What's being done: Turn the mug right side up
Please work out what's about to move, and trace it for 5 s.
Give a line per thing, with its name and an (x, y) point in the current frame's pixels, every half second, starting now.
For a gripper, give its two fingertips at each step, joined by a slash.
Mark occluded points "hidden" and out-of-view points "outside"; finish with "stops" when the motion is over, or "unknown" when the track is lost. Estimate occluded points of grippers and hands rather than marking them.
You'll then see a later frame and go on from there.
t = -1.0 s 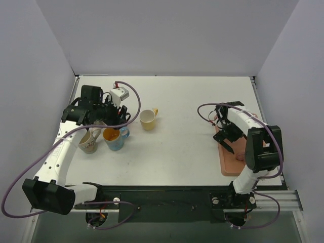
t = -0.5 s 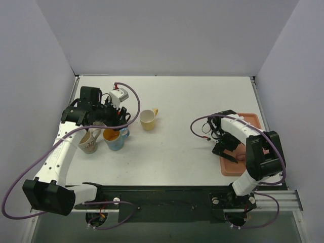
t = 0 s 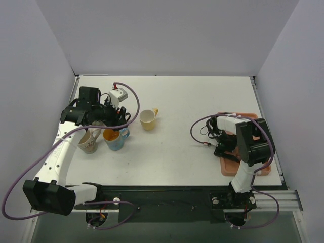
pink patterned mug: hidden hidden (235, 145) (234, 143) (224, 135) (192, 134) (173, 137) (171, 137) (157, 137) (144, 139) (144, 139)
robot's left gripper: (121, 118)/(128, 125) (121, 118)/(128, 125) (122, 118)/(129, 125) (124, 119)/(130, 126) (135, 124)/(139, 133) (158, 122)/(159, 138) (164, 123)/(165, 139) (167, 139)/(167, 143) (153, 143)/(154, 144) (146, 146)/(147, 147) (146, 137)/(151, 149)
robot's right gripper: (239, 162)/(244, 150) (240, 153)/(241, 151) (238, 137)/(240, 134) (238, 137)/(241, 135) (234, 132)/(237, 130) (201, 129)/(203, 126) (179, 129)/(180, 126) (176, 124)/(178, 121) (178, 126)/(188, 114) (195, 124)/(208, 115) (196, 125)/(210, 117)

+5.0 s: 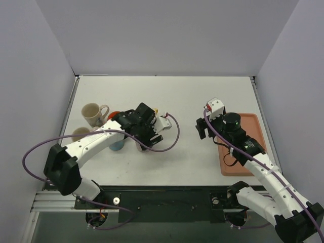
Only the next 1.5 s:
robot's left gripper: (145, 135)/(151, 147) (102, 105)/(120, 113) (89, 123)/(107, 123) (89, 127)/(107, 127)
robot's right gripper: (197, 125)/(210, 118) (214, 133)/(229, 133) (218, 137)/(233, 140) (222, 137)/(237, 140)

